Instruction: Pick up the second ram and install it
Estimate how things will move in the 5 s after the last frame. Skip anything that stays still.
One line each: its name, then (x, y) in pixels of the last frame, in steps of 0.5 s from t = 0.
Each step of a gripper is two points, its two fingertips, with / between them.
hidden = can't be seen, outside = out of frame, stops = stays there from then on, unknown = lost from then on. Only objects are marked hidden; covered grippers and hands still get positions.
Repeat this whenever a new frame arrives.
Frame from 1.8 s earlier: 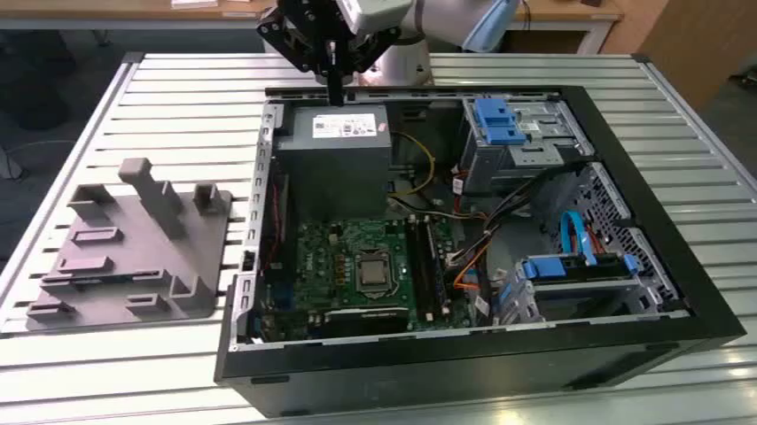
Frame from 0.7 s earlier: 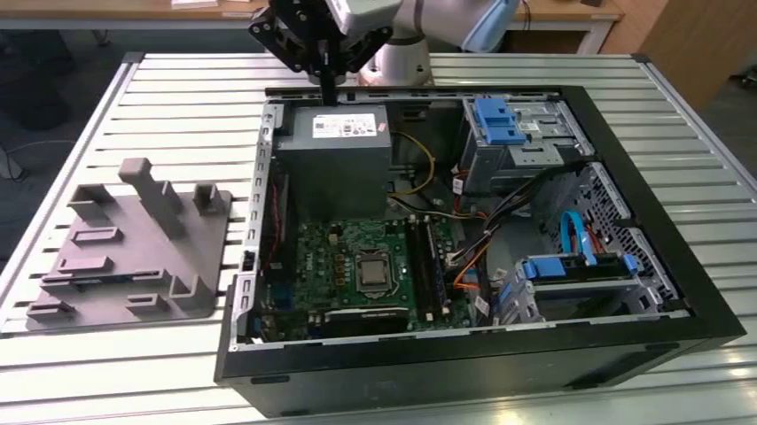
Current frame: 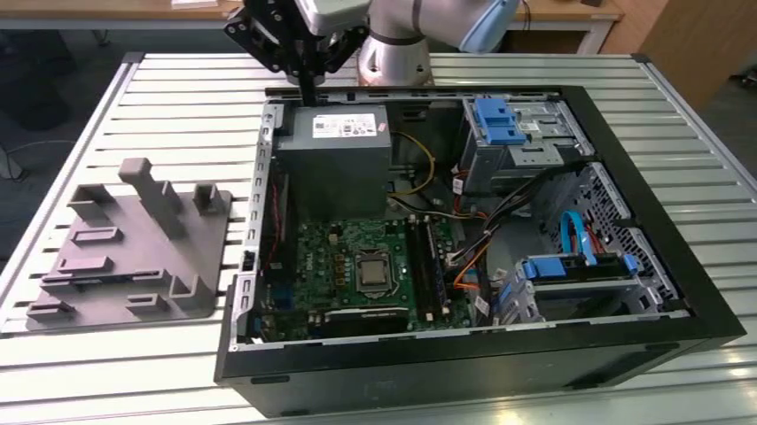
gripper: (312, 106)/(312, 106) (293, 107)/(293, 107) (278, 108)/(278, 108) (265, 109)/(265, 109) (255, 109)/(254, 109) (246, 110)/(246, 110) (238, 111)/(238, 111) (230, 111)/(229, 111) (223, 112)/(223, 112) (216, 113)/(216, 113) (209, 113)/(209, 113)

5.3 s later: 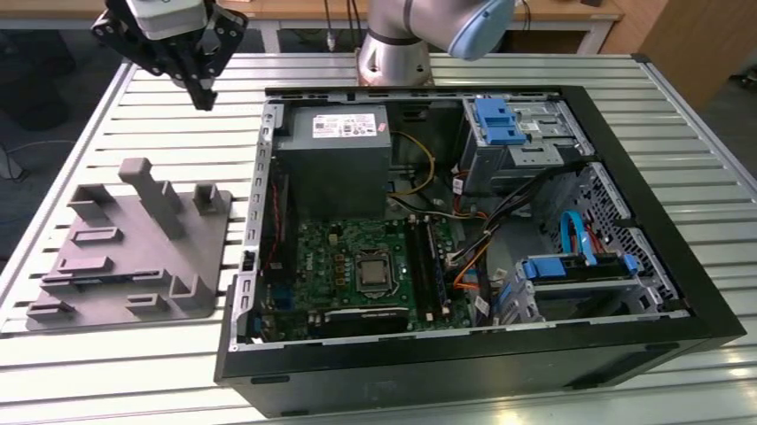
gripper: (206, 113)/(205, 113) (199, 114)/(198, 114) (192, 114)/(191, 114) (184, 115)/(184, 115) (177, 115)/(177, 115) (171, 116)/(171, 116) (164, 116)/(164, 116) (163, 118)/(162, 118) (164, 121)/(164, 121) stops

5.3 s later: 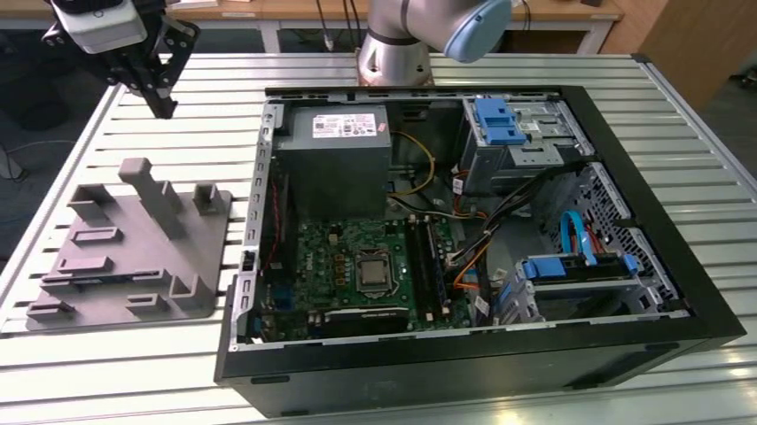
gripper: (165, 123)/(165, 123) (165, 124)/(165, 124) (161, 127)/(161, 127) (144, 135)/(144, 135) (134, 144)/(133, 144) (126, 150)/(125, 150) (115, 164)/(115, 164) (110, 171)/(110, 171) (106, 177)/(105, 177) (107, 182)/(106, 182) (109, 187)/(109, 187)

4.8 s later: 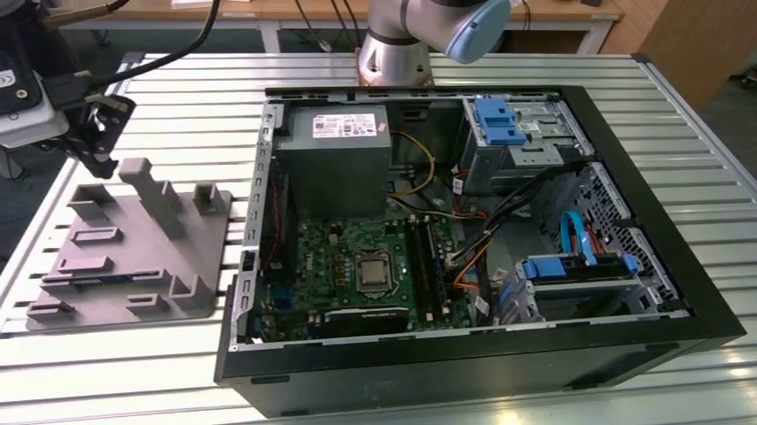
gripper: (108, 185)/(108, 185) (111, 191)/(111, 191) (112, 200)/(111, 200) (108, 209)/(108, 209) (106, 218)/(106, 218) (104, 226)/(104, 226) (102, 234)/(102, 234) (100, 242)/(100, 242) (99, 251)/(99, 251) (100, 260)/(99, 260) (101, 268)/(101, 268)

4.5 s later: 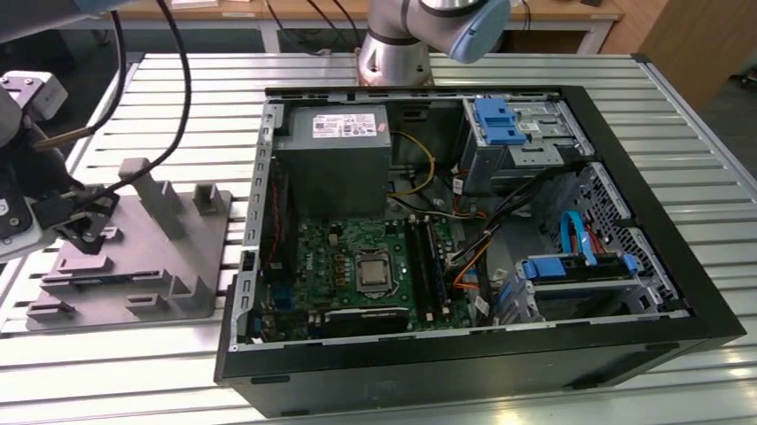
gripper: (100, 260)/(99, 260) (101, 268)/(101, 268) (103, 273)/(103, 273) (107, 277)/(106, 277) stops

